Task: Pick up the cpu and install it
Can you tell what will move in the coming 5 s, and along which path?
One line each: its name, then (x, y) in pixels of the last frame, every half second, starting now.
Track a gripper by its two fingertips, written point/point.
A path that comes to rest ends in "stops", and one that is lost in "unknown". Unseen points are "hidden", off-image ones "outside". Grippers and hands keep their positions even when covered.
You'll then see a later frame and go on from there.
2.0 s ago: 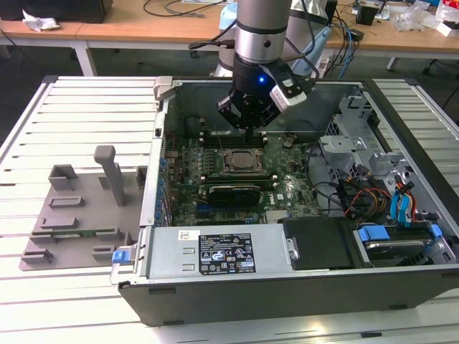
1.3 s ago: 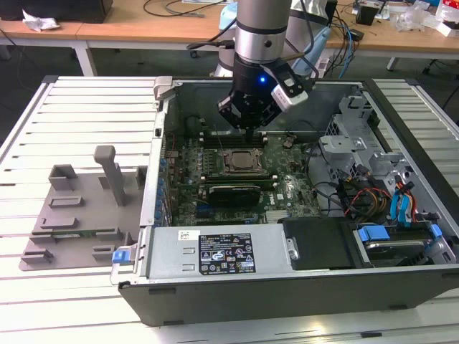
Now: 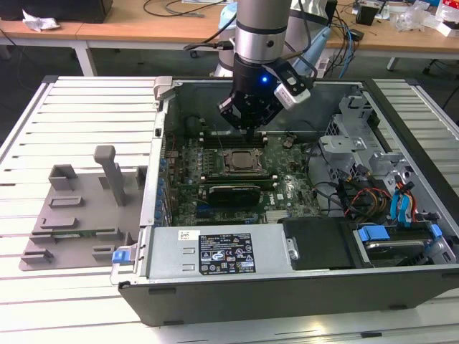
gripper: (247, 146)/(247, 146) (247, 146)/(247, 146) (247, 146)/(246, 146) (243, 146)/(242, 146) (233, 146)/(233, 146) (226, 146)/(226, 146) (219, 147)/(218, 147) (212, 147)/(212, 147) (207, 146)/(207, 146) (206, 142)/(205, 142) (208, 137)/(208, 137)

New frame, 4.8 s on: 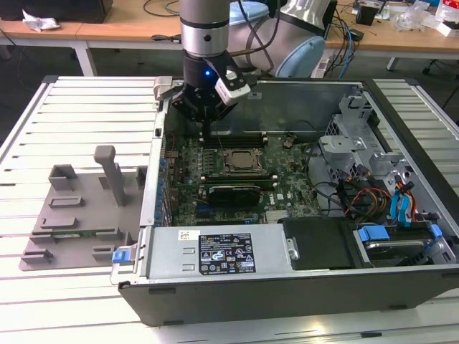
metal CPU socket locking lever: (220, 143) (226, 143) (232, 143) (238, 143) stops
thin metal CPU socket retention lever: (259, 162) (254, 164) (249, 165) (245, 167) stops
gripper: (206, 140)/(206, 140) (211, 136)/(211, 136) (219, 136)/(219, 136) (226, 136)/(226, 136) (229, 136)/(229, 136) (229, 135)/(229, 135) (229, 136)/(229, 136) (229, 139)/(229, 139) (229, 141)/(229, 141) (229, 143)/(229, 143) (229, 145)/(228, 145)

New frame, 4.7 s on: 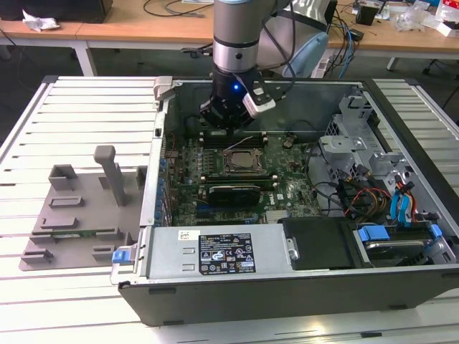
gripper: (229, 144)/(229, 144) (229, 145)/(228, 145) (232, 146)/(232, 146) (239, 148)/(239, 148) (243, 149)/(242, 149) (245, 149)/(245, 149) stops

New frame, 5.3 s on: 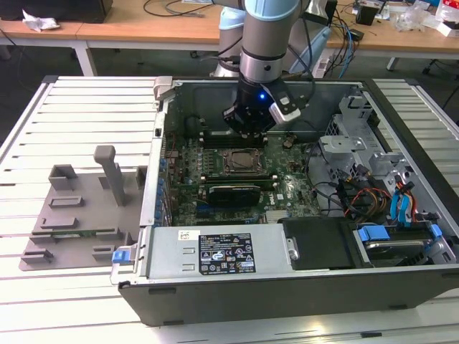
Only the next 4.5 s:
gripper: (248, 146)/(248, 146) (249, 151)/(249, 151) (250, 155)/(250, 155) (250, 158)/(250, 158) (251, 153)/(251, 153) (252, 149)/(252, 149) (252, 149)/(252, 149) (252, 149)/(252, 149) (252, 149)/(252, 149) (253, 154)/(253, 154)

